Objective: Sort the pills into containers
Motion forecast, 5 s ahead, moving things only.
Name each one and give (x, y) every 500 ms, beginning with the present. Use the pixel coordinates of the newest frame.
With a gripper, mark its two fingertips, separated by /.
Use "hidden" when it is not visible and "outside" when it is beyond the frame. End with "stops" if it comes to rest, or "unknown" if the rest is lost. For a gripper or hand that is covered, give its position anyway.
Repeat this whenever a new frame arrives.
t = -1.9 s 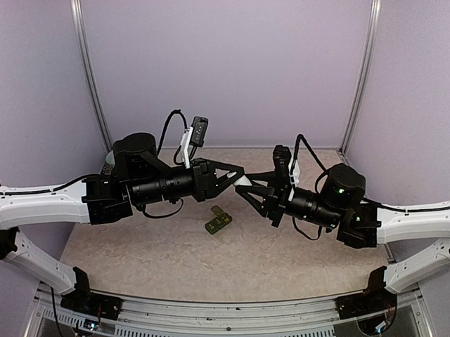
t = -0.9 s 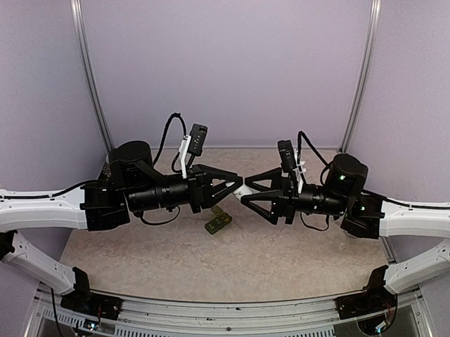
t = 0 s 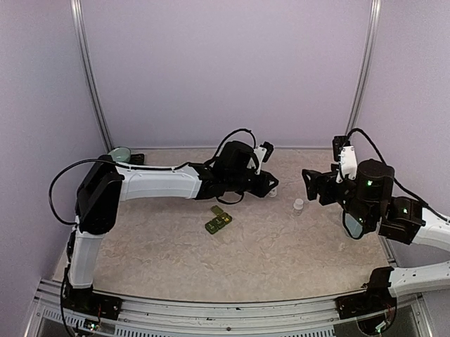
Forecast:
small white pill bottle: (271, 190) (276, 197) hidden hidden (276, 205) stops
robot's left gripper: (270, 181)/(276, 183) (275, 191)/(280, 194) (273, 197)/(283, 203) (257, 190)/(280, 201) (216, 209)/(239, 223) (205, 214)/(229, 227) (201, 219)/(221, 232) (206, 222)/(221, 233) (209, 221)/(222, 231) (213, 222)/(221, 228) (213, 223)/(221, 229)
robot's right gripper: (304, 171)/(332, 167) (309, 172)/(338, 169) (306, 175)/(334, 172) (296, 180)/(325, 173) (277, 184)/(305, 172) (273, 187)/(301, 174) (271, 189)/(298, 176) (269, 189)/(295, 176) stops

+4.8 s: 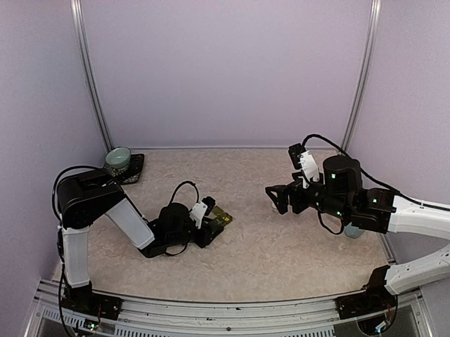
green pill organizer: (219, 221) (225, 216) (235, 222) (235, 231) (234, 234) (233, 233) (233, 234) (230, 234) (226, 233) (222, 230) (223, 229)
robot's left gripper: (214, 223)/(222, 229) (219, 218)/(227, 225) (227, 224)/(234, 234) (226, 232)/(234, 244) (226, 234)/(234, 246) (226, 234)/(234, 246) (226, 234)/(234, 246) (224, 236)/(231, 247) (218, 231)/(226, 242) (214, 229)/(223, 239) (214, 227)/(224, 239)
robot's right gripper: (267, 189)/(293, 176) (262, 190)/(286, 176) (253, 203)/(267, 191) (244, 215)/(245, 209) (239, 223)/(237, 217) (235, 223)/(236, 215) (236, 222)/(233, 215) (243, 227)/(233, 218) (242, 238)/(235, 229) (238, 224)/(236, 216) (239, 202)/(243, 208)

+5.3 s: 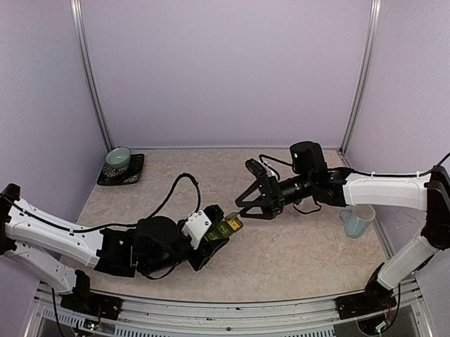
robot's right gripper: (236, 204)/(241, 215) (232, 216)/(237, 228) (230, 219)/(235, 231) (228, 219)/(232, 229) (229, 222)/(232, 228) (231, 222)/(231, 226) (231, 222)/(231, 226) (241, 208)/(244, 202) (242, 223)/(244, 218) (240, 225)/(238, 226) (235, 235)/(235, 236)

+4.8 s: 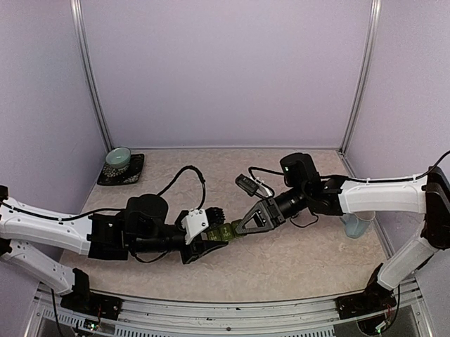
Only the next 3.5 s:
green pill organizer: (226, 232) (224, 231) (221, 222) (218, 200) (220, 197) (223, 201) (226, 200) (226, 199)
robot's left gripper: (221, 227)/(226, 243) (222, 228)/(226, 244) (207, 210)/(222, 245) (159, 195)/(183, 211) (153, 202)/(177, 210) (152, 200)/(175, 208) (150, 201)/(173, 208) (141, 197)/(165, 200)
robot's right gripper: (237, 232)/(236, 233) (234, 238)/(234, 239) (229, 228)/(230, 230) (222, 198)/(225, 200) (225, 203)/(227, 205) (225, 201)/(233, 207) (230, 192)/(245, 198) (258, 170)/(279, 167)

